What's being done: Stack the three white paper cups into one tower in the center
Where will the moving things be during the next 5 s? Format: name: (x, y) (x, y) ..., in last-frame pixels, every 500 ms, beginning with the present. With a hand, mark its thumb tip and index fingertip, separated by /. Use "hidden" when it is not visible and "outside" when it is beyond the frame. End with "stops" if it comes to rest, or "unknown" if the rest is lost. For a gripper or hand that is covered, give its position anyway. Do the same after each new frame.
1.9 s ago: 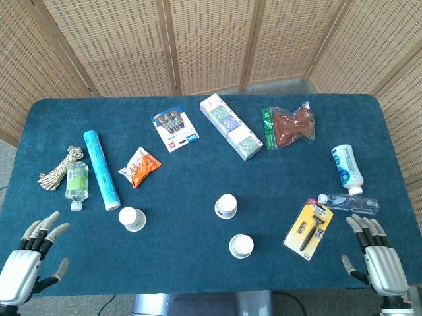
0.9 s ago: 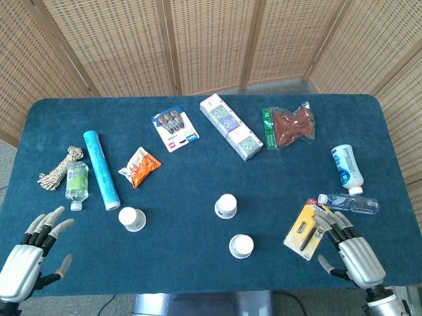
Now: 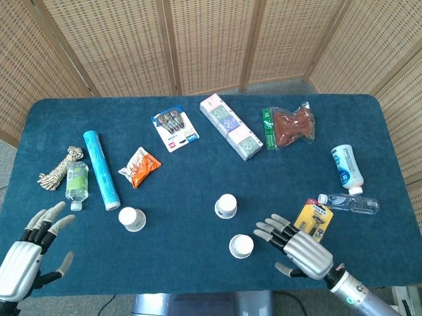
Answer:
white paper cup: (241, 246) (241, 246) (241, 246) (241, 246) (242, 247) (242, 248) (235, 247) (223, 245) (221, 236) (222, 228) (225, 225)
right robot hand: (276, 265)/(255, 232) (258, 270)/(231, 243) (252, 266)/(223, 242) (251, 263)/(225, 243) (248, 261)/(230, 247) (244, 260)/(231, 250) (236, 259)/(224, 249) (223, 256)/(210, 246) (220, 246)/(207, 236) (221, 238)/(208, 227) (223, 234)/(210, 223)

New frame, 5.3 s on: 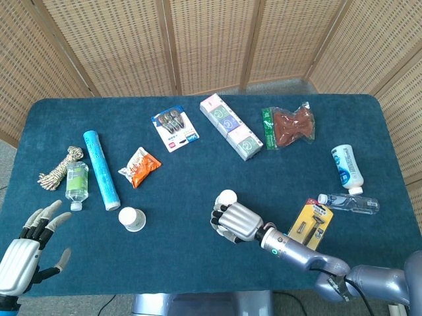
left robot hand: (69, 249)/(71, 214) (69, 249)/(71, 214) (70, 249)/(72, 214) (69, 250)/(71, 215) (68, 250)/(71, 215) (71, 250)/(74, 216) (73, 250)/(76, 216) (75, 251)/(78, 217) (82, 252)/(87, 217) (91, 249)/(101, 213) (100, 240)/(113, 207)
right robot hand: (224, 233)/(212, 222) (226, 233)/(214, 221) (226, 234)/(213, 222) (226, 234)/(212, 221) (227, 233)/(211, 220) (229, 235)/(213, 220) (231, 235)/(214, 219) (235, 233)/(217, 216) (248, 226)/(227, 206) (271, 214)/(254, 184) (287, 210)/(275, 177)

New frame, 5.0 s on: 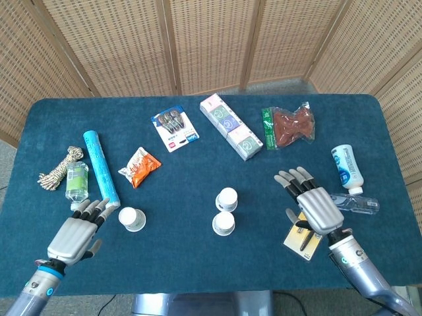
white paper cup: (132, 219) (132, 219) (133, 219) (143, 217) (154, 215) (191, 209) (217, 207) (227, 208) stops
left robot hand: (100, 240)/(113, 207) (114, 230)/(127, 200) (126, 228)/(138, 201) (138, 226)/(149, 202) (149, 223)/(160, 204) (183, 218)/(198, 199) (210, 215)/(224, 198) (221, 215)/(235, 198) stops
right robot hand: (287, 210)/(275, 177) (295, 211)/(284, 177) (300, 211)/(290, 177) (302, 211)/(293, 176) (305, 211)/(296, 176) (306, 217)/(297, 182) (313, 218)/(306, 182) (318, 218)/(312, 182) (321, 217)/(315, 181) stops

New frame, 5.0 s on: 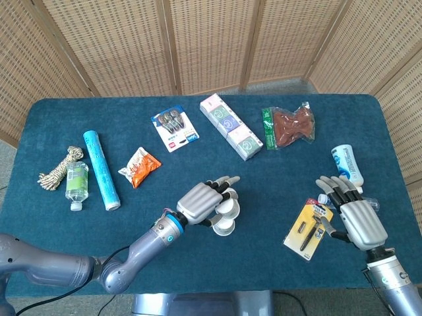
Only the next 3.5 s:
left robot hand: (222, 215)/(237, 198) (221, 215)/(239, 196) (221, 216)/(240, 194) (222, 217)/(243, 190) (217, 217)/(239, 188) (175, 223)/(194, 189) (107, 247)/(115, 210) (35, 276)/(30, 236)
right robot hand: (322, 217)/(316, 181) (322, 217)/(317, 180) (322, 217)/(318, 180) (323, 217)/(318, 180) (329, 215)/(326, 178) (337, 211)/(334, 174) (346, 215)/(345, 178) (355, 220)/(357, 184)

